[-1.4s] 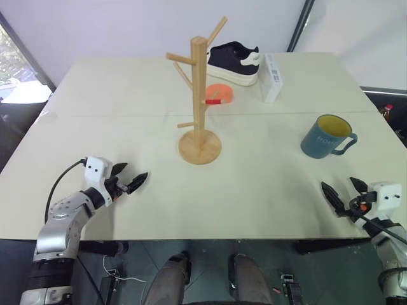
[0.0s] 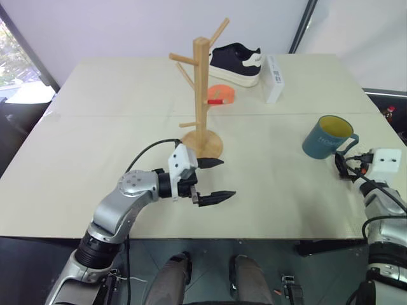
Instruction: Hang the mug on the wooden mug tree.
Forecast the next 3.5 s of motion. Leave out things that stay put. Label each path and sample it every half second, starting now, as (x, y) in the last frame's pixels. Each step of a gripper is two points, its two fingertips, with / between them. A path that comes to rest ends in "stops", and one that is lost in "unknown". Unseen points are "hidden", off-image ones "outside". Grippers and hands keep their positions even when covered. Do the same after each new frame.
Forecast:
teal mug with yellow interior: (327, 137) (325, 135) (312, 135) (252, 140) (222, 128) (215, 124) (211, 124) (209, 123)
left gripper: (224, 162)/(236, 193) (222, 160)/(234, 190) (211, 157)/(224, 184) (169, 133)/(185, 158) (156, 132)/(172, 156) (151, 132)/(169, 154) (146, 130)/(165, 150) (131, 128)/(154, 142)
right gripper: (336, 152)/(355, 156) (335, 146)/(346, 145) (325, 138)/(332, 135) (267, 127)/(268, 120) (236, 110)/(236, 104) (236, 104)/(240, 94) (245, 100)/(254, 85) (261, 104)/(275, 91)

